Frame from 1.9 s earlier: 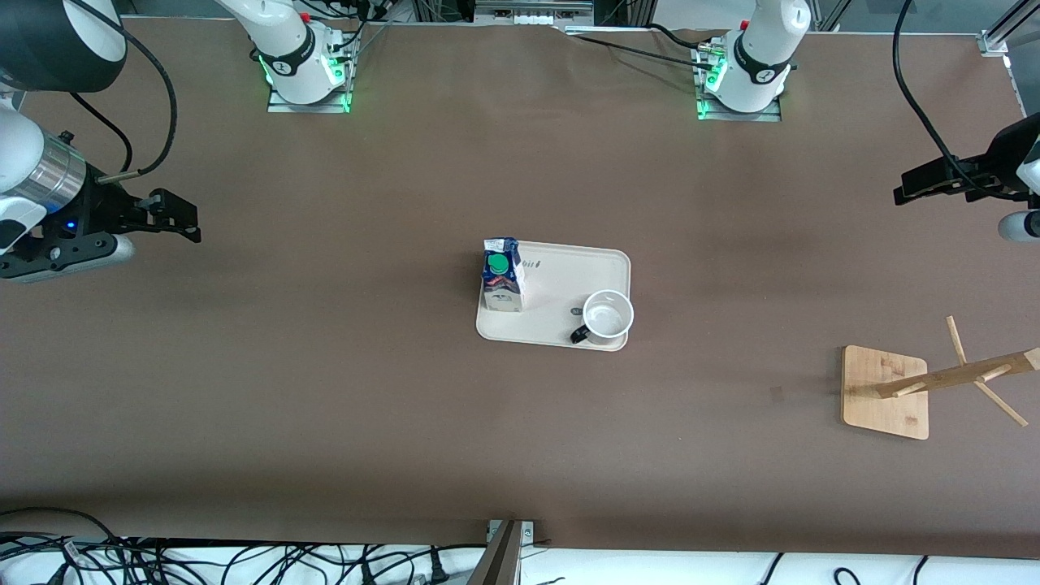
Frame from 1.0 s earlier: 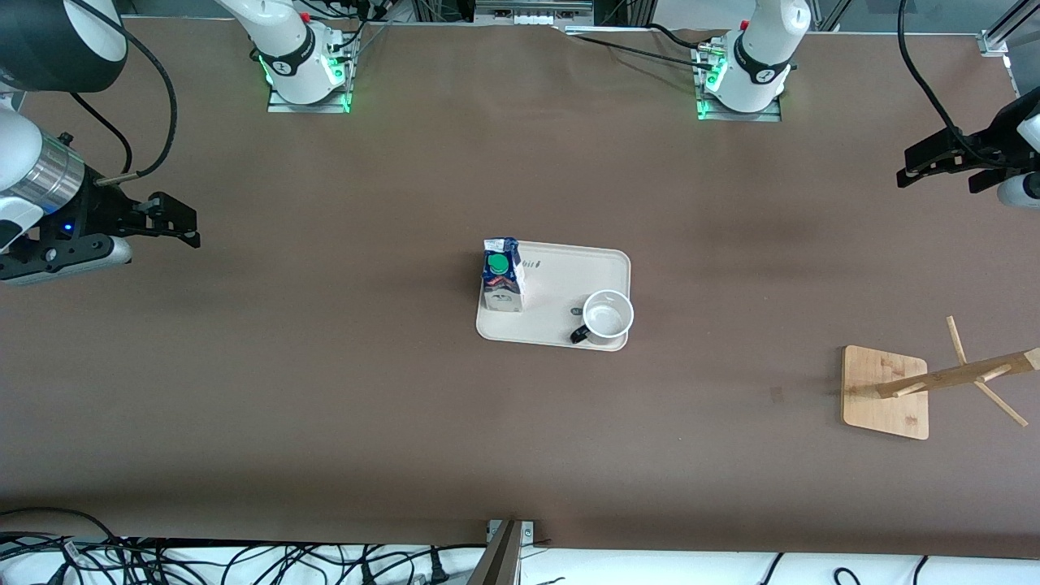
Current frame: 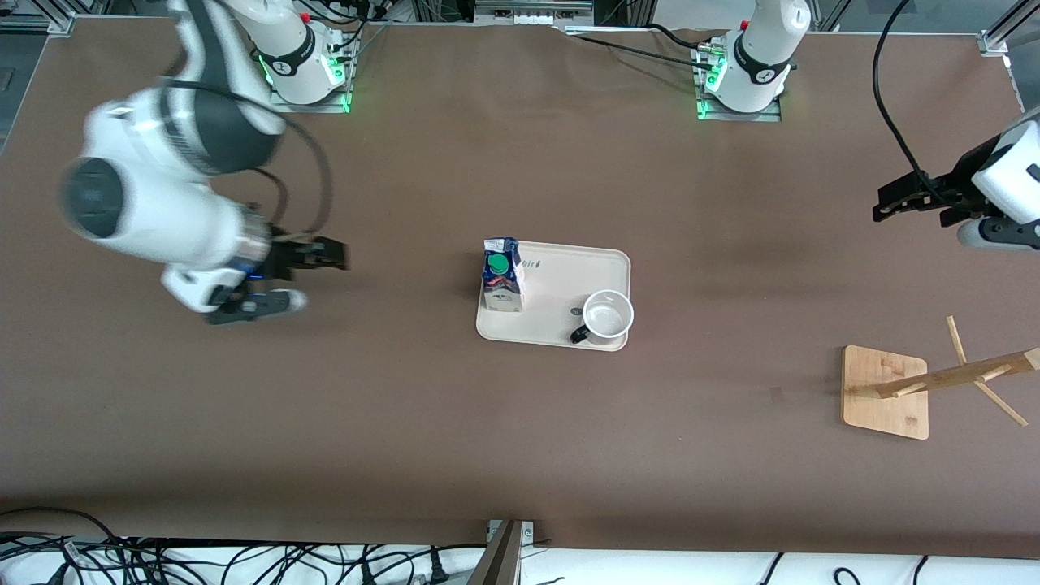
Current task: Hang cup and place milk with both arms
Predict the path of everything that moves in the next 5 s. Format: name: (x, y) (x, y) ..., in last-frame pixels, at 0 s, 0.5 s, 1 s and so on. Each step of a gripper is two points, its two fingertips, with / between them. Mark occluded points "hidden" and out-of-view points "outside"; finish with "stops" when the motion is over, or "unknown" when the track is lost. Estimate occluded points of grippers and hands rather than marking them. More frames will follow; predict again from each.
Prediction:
blue and white milk carton: (502, 275) (502, 275) (502, 275) (502, 275) (502, 275) (502, 275) (495, 276) (466, 281) (428, 288) (311, 296) (284, 301)
robot's left gripper: (876, 216)/(938, 221) (871, 220)/(931, 224) (859, 224)/(919, 228) (857, 227)/(918, 231) (859, 229)/(920, 233) (862, 229)/(922, 233) (863, 236)/(925, 240) (866, 232)/(933, 237) (864, 215)/(933, 221) (765, 224)/(826, 241) (683, 246)/(730, 267)
robot's right gripper: (296, 275)/(346, 265) (450, 274)/(499, 277) (474, 265)/(522, 269) (473, 262)/(521, 266) (474, 261)/(520, 265) (478, 262)/(517, 265) (485, 262)/(514, 264) (483, 266)/(508, 268) (397, 276)/(424, 276) (271, 292)/(298, 288) (248, 295)/(273, 292)

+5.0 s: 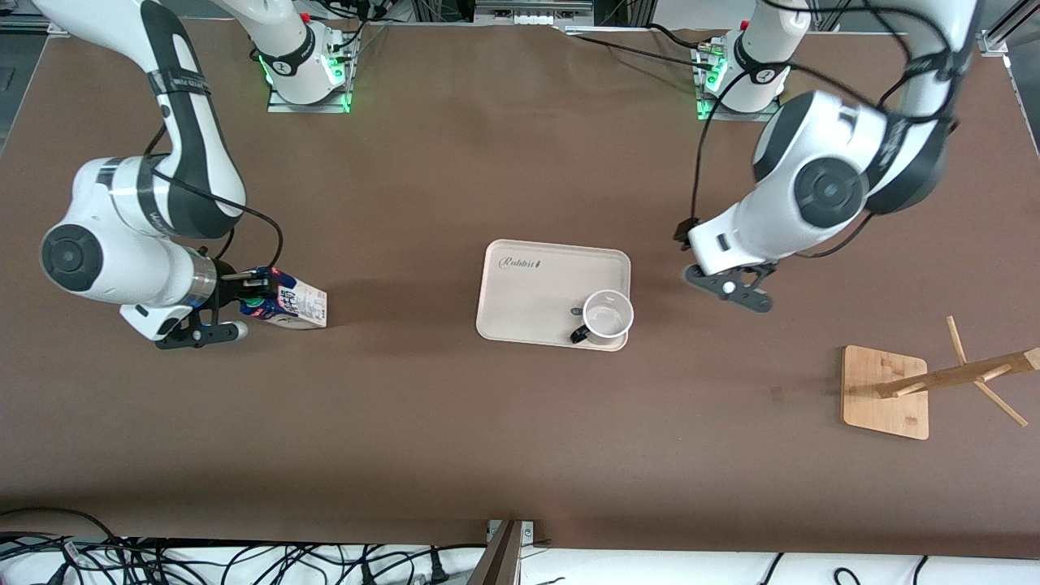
white smiley mug: (606, 317) (606, 317) (606, 317) (606, 317) (606, 317) (606, 317) (606, 317) (614, 320) (645, 325) (740, 324) (830, 317)
robot's left gripper: (685, 246)/(733, 267) (614, 253)/(653, 278) (577, 257)/(613, 286) (582, 266)/(614, 299) (577, 274)/(606, 308) (576, 276)/(604, 309) (583, 281)/(609, 313) (596, 298)/(602, 305) (619, 307)/(622, 309) (680, 300)/(683, 302) (798, 296)/(802, 297)
robot's right gripper: (248, 295)/(272, 292) (252, 298)/(281, 294) (234, 301)/(282, 295) (203, 286)/(257, 278) (133, 222)/(195, 212) (117, 223)/(182, 214) (123, 227)/(187, 219) (121, 232)/(187, 224) stops

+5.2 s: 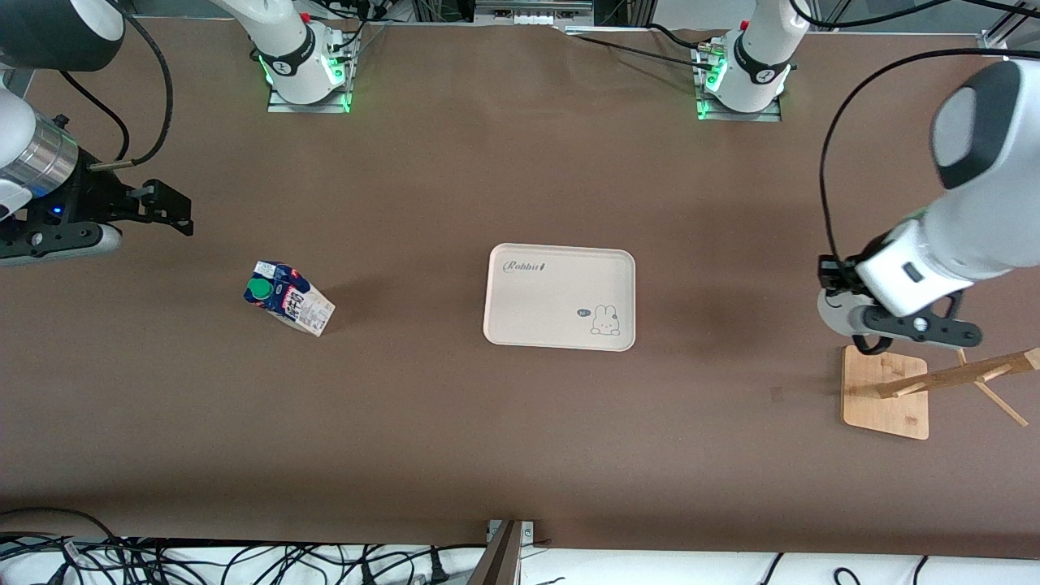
white smiley mug: (851, 312) (896, 329) (917, 342) (930, 343) (938, 342) (941, 354) (947, 362) (952, 360) (961, 379) (963, 392) (957, 384)
robot's left gripper: (828, 290)/(832, 290) (884, 307)/(888, 308) (888, 330)/(891, 331) (912, 333)/(915, 333) (912, 333)/(914, 333) (914, 344)/(917, 345) (916, 347)/(919, 348) (929, 343)/(932, 343) (919, 330)/(940, 335) (909, 276)/(956, 288) (873, 244)/(932, 255)

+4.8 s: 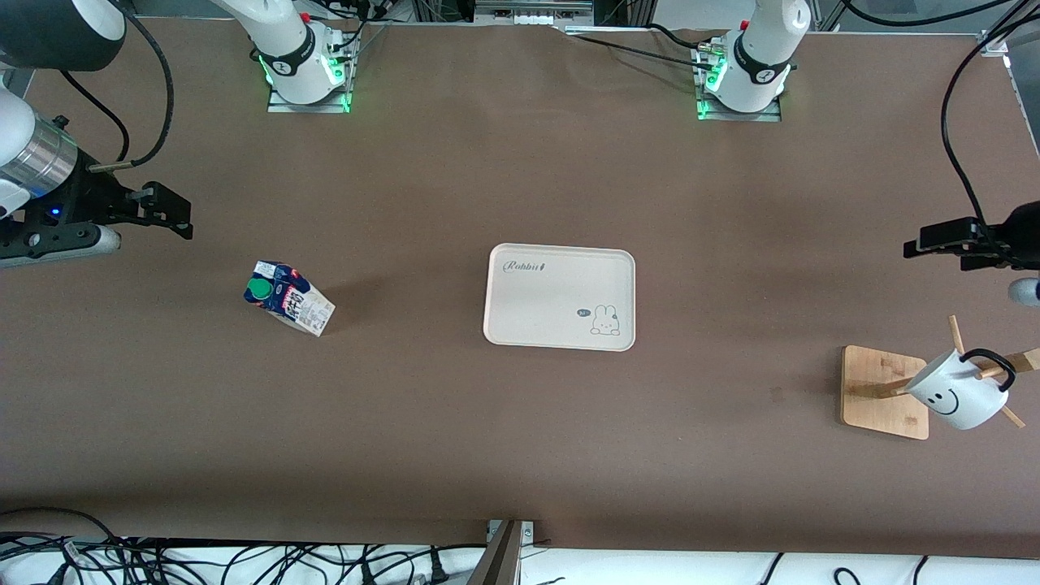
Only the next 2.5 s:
robot's left gripper: (907, 253)/(960, 265) (855, 243)/(916, 253) (896, 216)/(963, 226) (911, 201)/(982, 209) (926, 190)/(994, 195) (913, 181)/(980, 188)

